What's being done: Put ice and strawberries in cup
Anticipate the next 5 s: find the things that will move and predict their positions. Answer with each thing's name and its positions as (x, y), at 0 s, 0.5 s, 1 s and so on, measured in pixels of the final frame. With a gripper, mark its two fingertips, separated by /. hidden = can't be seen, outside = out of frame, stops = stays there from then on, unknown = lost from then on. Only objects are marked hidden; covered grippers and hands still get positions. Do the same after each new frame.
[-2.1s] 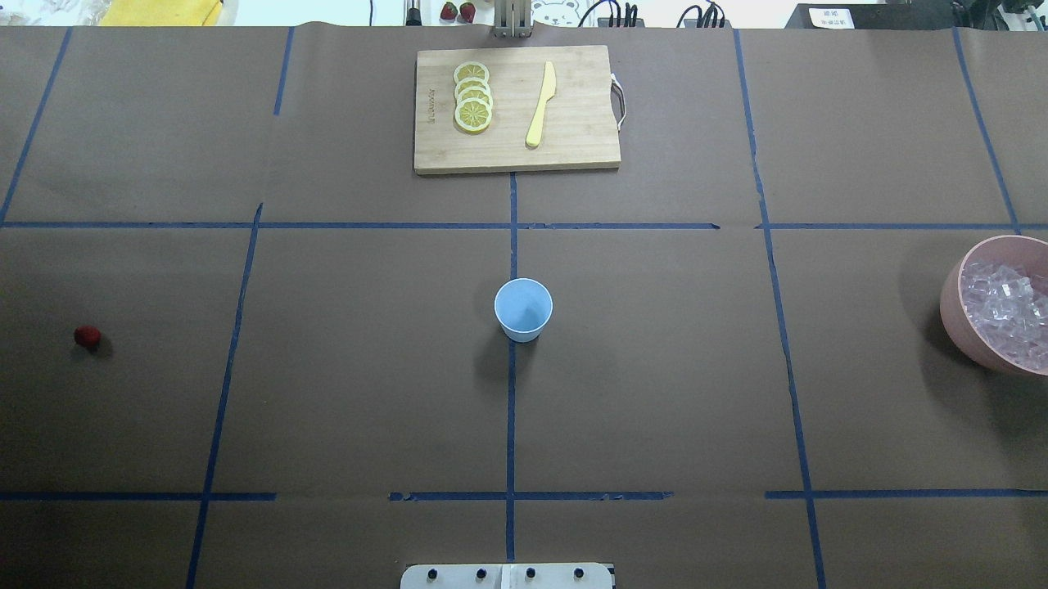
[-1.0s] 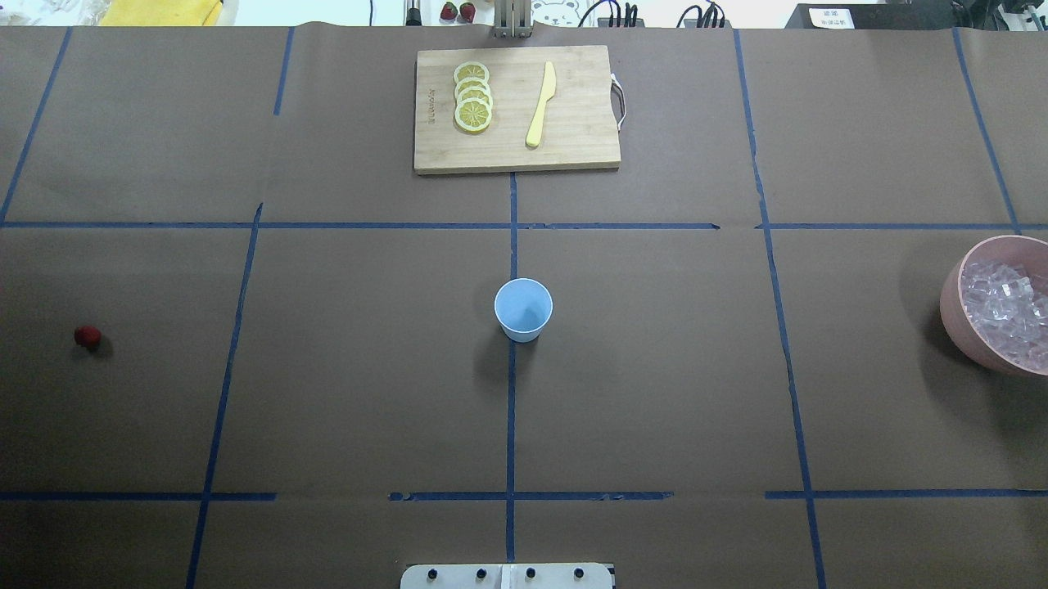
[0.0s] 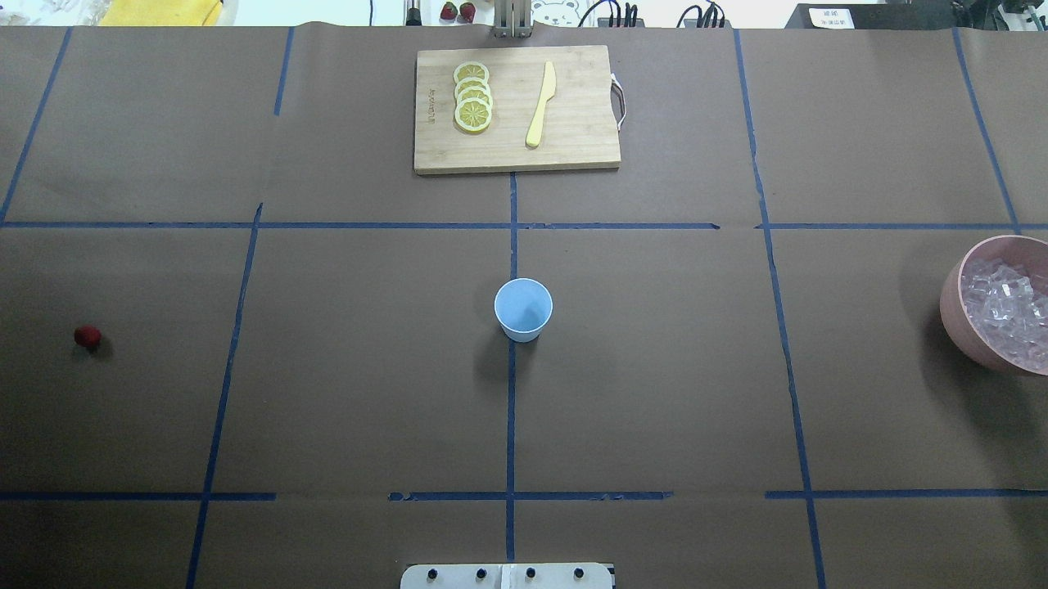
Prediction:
clear ice cube: (999, 309) (999, 309) (999, 309) (999, 309) (999, 309) (999, 309) (999, 309) (999, 309) (999, 309) (999, 309) (976, 294)
robot's right gripper: outside (1035, 302)/outside (1007, 317)/outside (1003, 325)/outside (988, 318)/outside (978, 309)/(1039, 324) (972, 302)/(1031, 318) (972, 301)/(1028, 317) (975, 303)/(1026, 317) (986, 307)/(1008, 313) (977, 291)/(993, 297)

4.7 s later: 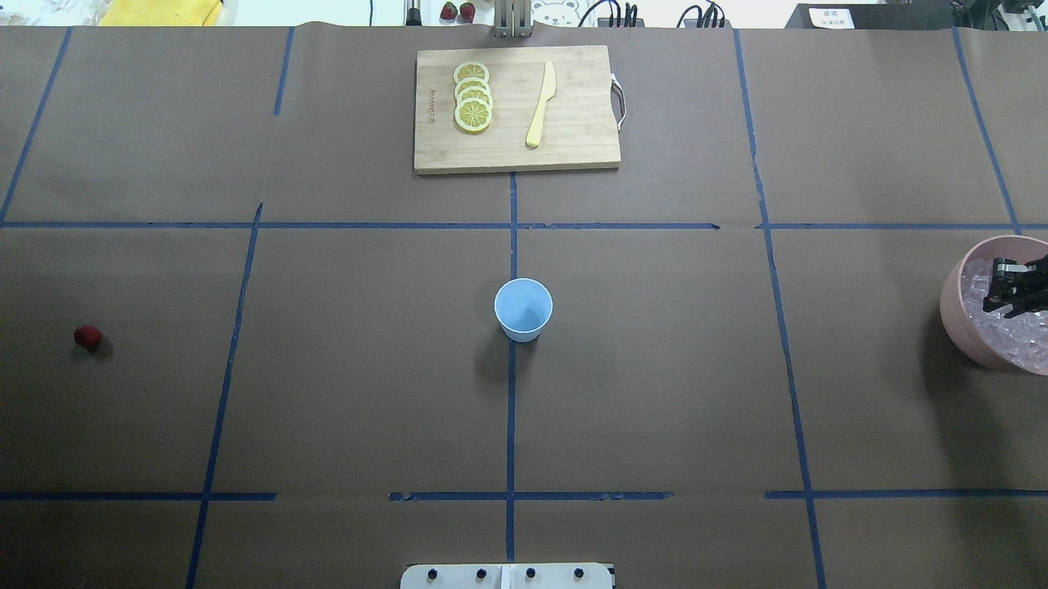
clear ice cube: (999, 309) (955, 279) (862, 269) (709, 294) hidden hidden hidden hidden hidden (527, 322) (527, 322)
robot's right gripper: (985, 303)/(1001, 308) (965, 273)/(981, 279) (852, 253)/(867, 260) (613, 302)/(628, 311) (519, 303)/(533, 312) (515, 298)/(528, 307) (515, 296)/(535, 310) (510, 293)/(542, 314) (514, 282)/(546, 304) (592, 244)/(650, 285) (758, 241)/(826, 264)

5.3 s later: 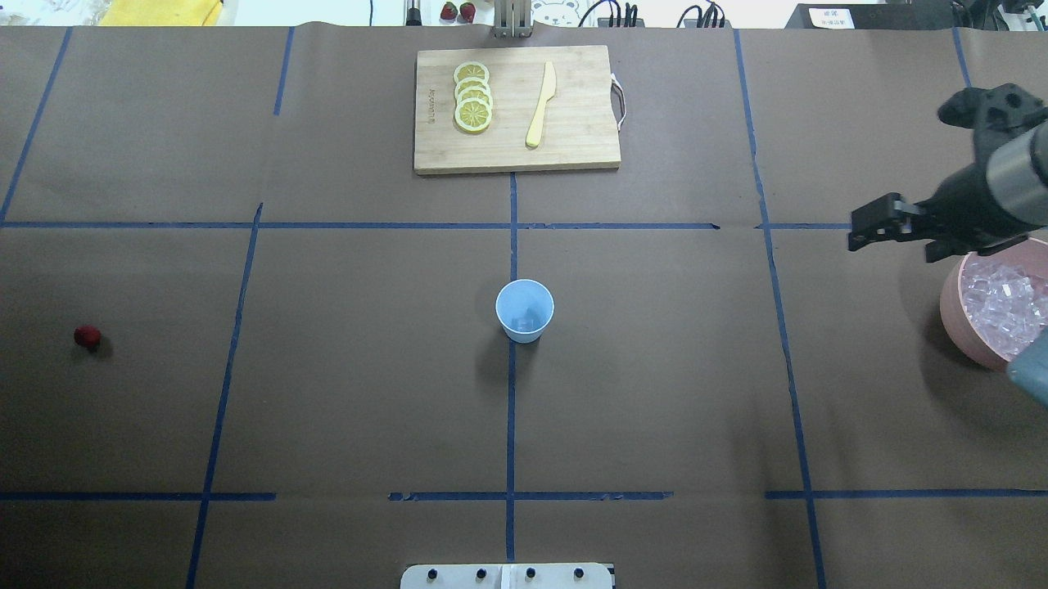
clear ice cube: (1038, 321) (1038, 321) (1038, 321) (1038, 321) (1038, 321) (1038, 321) (1038, 321) (1038, 321) (1038, 321) hidden (1045, 298)
robot's right gripper: (874, 245)/(945, 251) (1017, 256)/outside (1046, 285)/outside (1046, 309)/outside (1032, 327)/outside (1026, 330)/outside (1022, 324)/outside (1020, 320)/outside (1029, 315)/(1041, 309) outside (1004, 281)/(1019, 279)

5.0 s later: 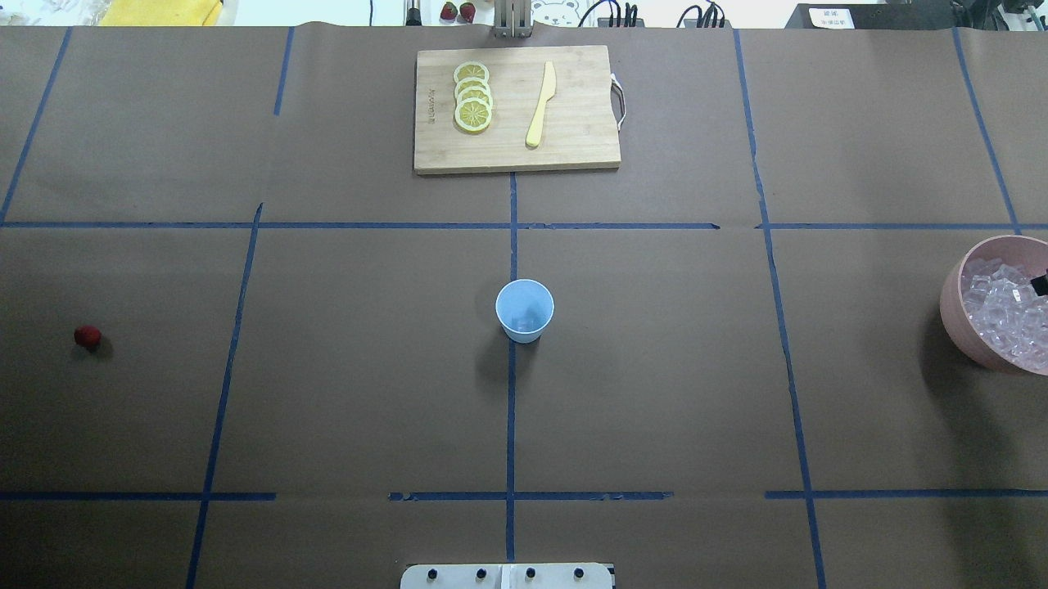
clear ice cube: (1045, 298) (800, 275) (624, 286) (542, 280) (532, 294) (522, 309) (516, 317) stops
robot's right gripper: (997, 280)/(1011, 278) (779, 271)/(794, 274) (595, 280)/(610, 287) (525, 277)/(539, 284) (517, 296)/(532, 304) (508, 290)/(542, 307) (529, 263)/(578, 290) (681, 237)/(743, 264) (859, 242)/(923, 251) (957, 254)/(1023, 260) (981, 275)/(1046, 285)

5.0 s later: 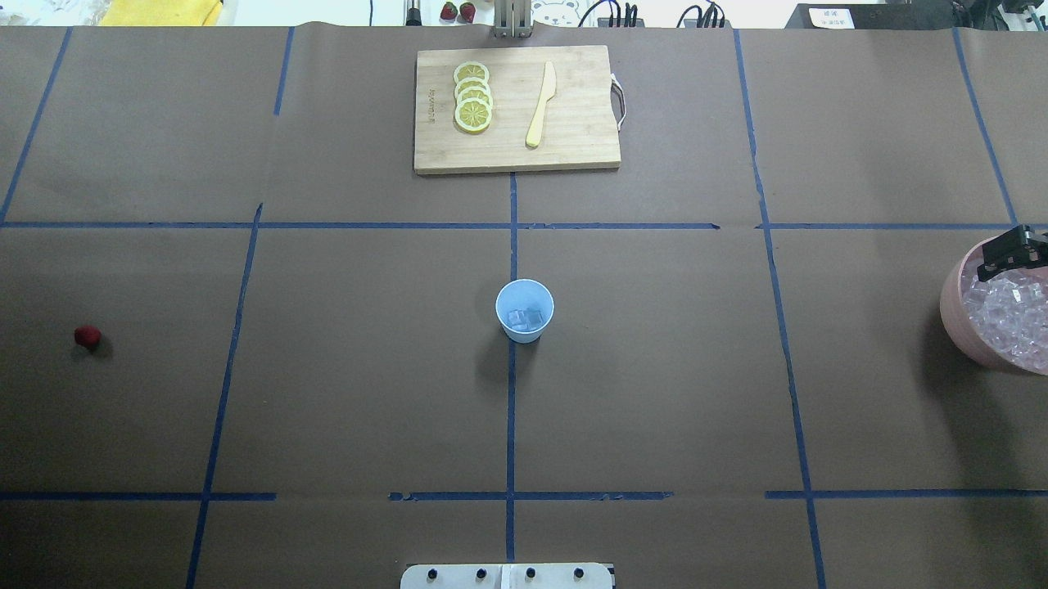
clear ice cube: (1020, 294) (1020, 294) (1020, 294) (1020, 294) (1020, 294) (1020, 294) (1024, 290) (1027, 286) (925, 282) (785, 279) (649, 281)
robot's right gripper: (981, 276)/(1046, 286) (991, 287)/outside (995, 292)/outside (997, 294)/(1046, 302) (998, 293)/(1043, 301) (1001, 294)/(1038, 300) (1008, 294)/(1030, 298) (1016, 286)/(1031, 288) (1008, 246)/(1024, 250) (859, 233)/(874, 242) (626, 276)/(639, 286)

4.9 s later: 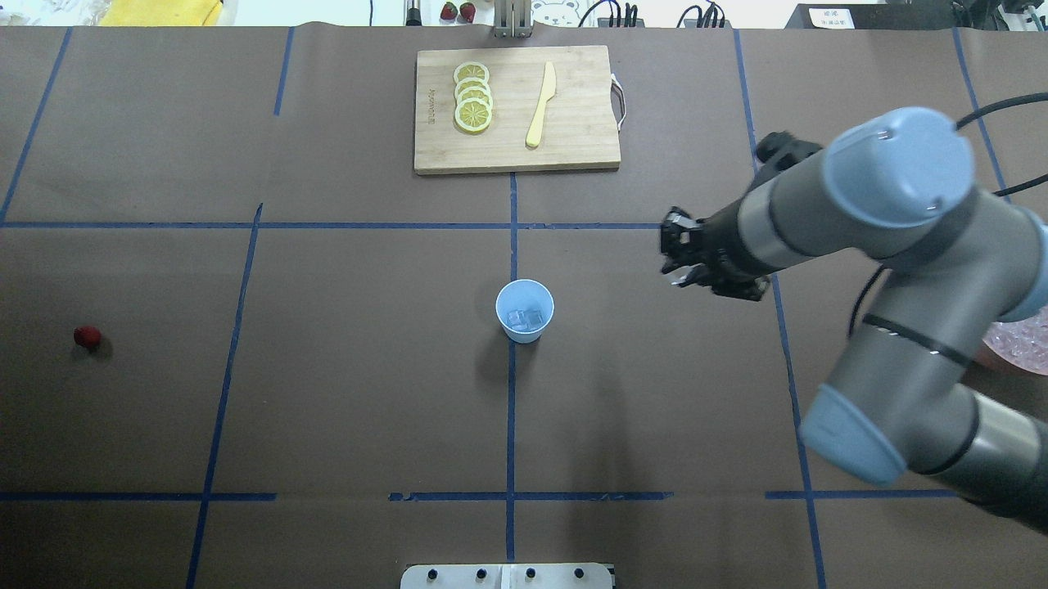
clear ice cube: (678, 276) (567, 291) (524, 293) (524, 293) hidden hidden (522, 309) stops
robot's left gripper: outside outside outside outside outside outside outside outside/(28, 323) (26, 327)/(90, 327) (55, 327)/(116, 329) (62, 331)/(121, 333)
robot's right gripper: (671, 268)/(684, 278) (549, 288)/(562, 299) (521, 285)/(533, 296) (518, 297)/(534, 310) (512, 295)/(542, 320) (566, 276)/(609, 311) (744, 263)/(809, 296) (896, 257)/(970, 276) (922, 257)/(996, 273) stops

